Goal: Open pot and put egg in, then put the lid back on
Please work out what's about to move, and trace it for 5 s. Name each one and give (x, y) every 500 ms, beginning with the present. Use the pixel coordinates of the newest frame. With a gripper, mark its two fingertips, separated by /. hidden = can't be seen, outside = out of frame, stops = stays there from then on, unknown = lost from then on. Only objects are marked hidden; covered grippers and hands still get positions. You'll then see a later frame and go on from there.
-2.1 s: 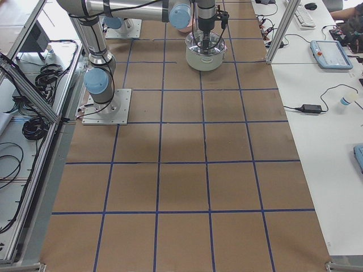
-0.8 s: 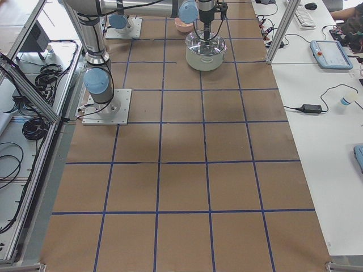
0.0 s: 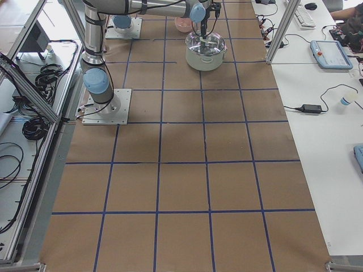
glass pot lid: (205, 44) (205, 44) (206, 43) (207, 43) (210, 49) (214, 56) (215, 59) stops
robot's left gripper: (185, 10)/(186, 17) (182, 17)/(183, 24) (182, 19)/(183, 25) (181, 20)/(183, 26) (182, 20)/(183, 26) (182, 21)/(183, 27) (182, 22)/(183, 28) stops
robot's right gripper: (206, 29)/(204, 39) (205, 32)/(205, 41) (205, 35)/(205, 40) (207, 32)/(207, 38) (214, 33)/(214, 39) (215, 45)/(215, 51) (215, 48)/(216, 54) stops

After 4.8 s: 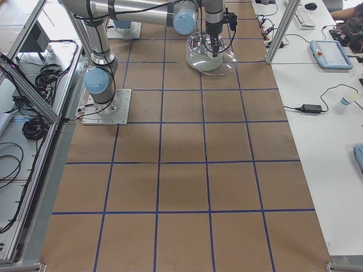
robot's left gripper: (182, 24)/(183, 29) (182, 24)/(183, 29) (183, 24)/(183, 28) (186, 17)/(187, 21) (191, 5)/(192, 10) (203, 15)/(203, 20) (206, 35)/(206, 41) (205, 45)/(205, 50) (204, 46)/(204, 51) (205, 43)/(204, 50) (202, 26)/(201, 34)

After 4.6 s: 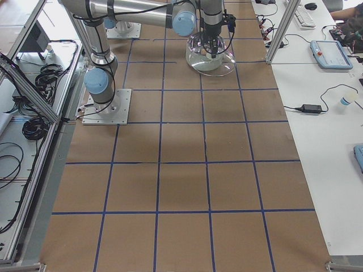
glass pot lid: (213, 62) (212, 55) (210, 47) (208, 42) (206, 39) (206, 40) (206, 41) stops
robot's left gripper: (205, 40)/(205, 47) (199, 19)/(198, 27) outside/(188, 1) outside stops
robot's right gripper: (213, 51)/(214, 57) (211, 49)/(211, 56) (210, 39)/(210, 45) (207, 31)/(207, 37) (206, 31)/(206, 36) (206, 32)/(206, 37) stops

